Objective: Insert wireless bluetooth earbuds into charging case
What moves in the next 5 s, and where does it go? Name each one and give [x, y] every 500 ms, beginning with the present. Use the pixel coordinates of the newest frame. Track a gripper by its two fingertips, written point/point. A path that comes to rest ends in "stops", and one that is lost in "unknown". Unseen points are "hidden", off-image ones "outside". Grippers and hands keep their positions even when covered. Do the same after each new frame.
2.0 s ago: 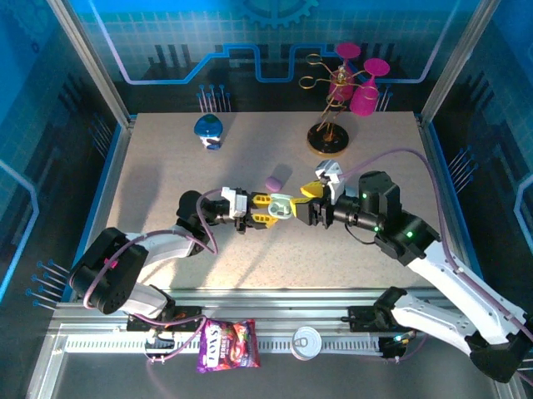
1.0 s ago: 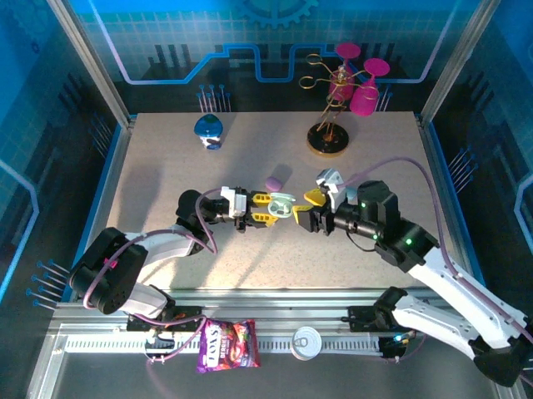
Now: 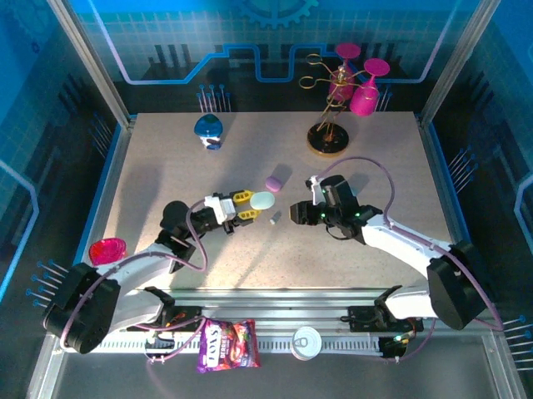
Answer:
mint green charging case: [261, 201] [259, 196] [262, 198] [262, 199] [262, 199] [260, 193] [255, 189] stops
robot's right gripper: [292, 207]/[304, 205] [279, 204]/[292, 187] [268, 201]/[279, 182] [269, 198]/[280, 181] [271, 185]/[285, 170] [276, 190]/[288, 172] [293, 184]/[309, 183] [261, 202]/[277, 201] [259, 212]/[272, 211] [265, 223]/[278, 222] [260, 215]/[272, 213]

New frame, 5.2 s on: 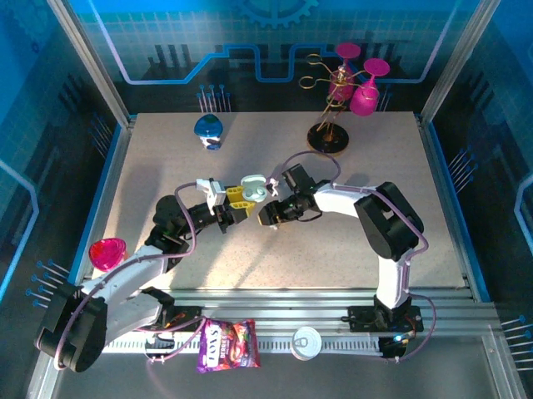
robot's right gripper: [261, 219]/[271, 217] [266, 226]/[272, 225] [267, 228]/[273, 227] [268, 231]/[272, 230] [273, 225]/[275, 224] [284, 202]/[287, 201] [260, 179]/[263, 177] [250, 183]/[253, 181] [248, 186]/[251, 184] [247, 189]/[253, 185] [252, 183]/[269, 173]

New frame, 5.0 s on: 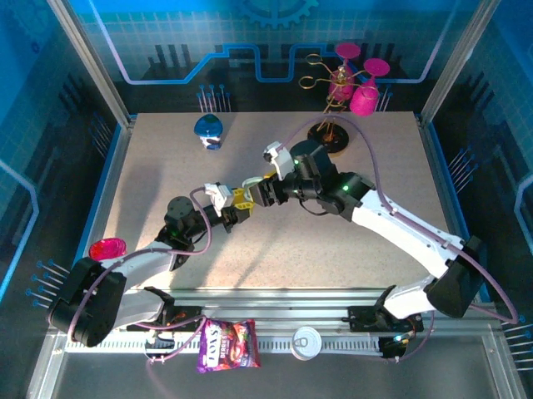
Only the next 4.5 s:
mint green charging case: [254, 190] [257, 199] [257, 194] [257, 190] [259, 190] [268, 195] [284, 206] [300, 217] [303, 220] [303, 220]
robot's left gripper: [251, 193]/[255, 200] [254, 200]/[258, 208] [253, 193]/[257, 201] [254, 188]/[258, 196] [255, 188]/[258, 196] [254, 194]/[266, 222] [258, 212]/[268, 241] [242, 199]/[260, 223] [183, 190]/[213, 198] [177, 185]/[205, 189]
robot's right gripper: [251, 185]/[266, 176] [256, 178]/[275, 171] [264, 183]/[282, 179] [267, 186]/[273, 194] [262, 186]/[263, 189] [285, 186]/[287, 189] [302, 213]/[306, 216] [307, 208]/[325, 216] [339, 186]/[369, 185] [353, 185]/[381, 185]

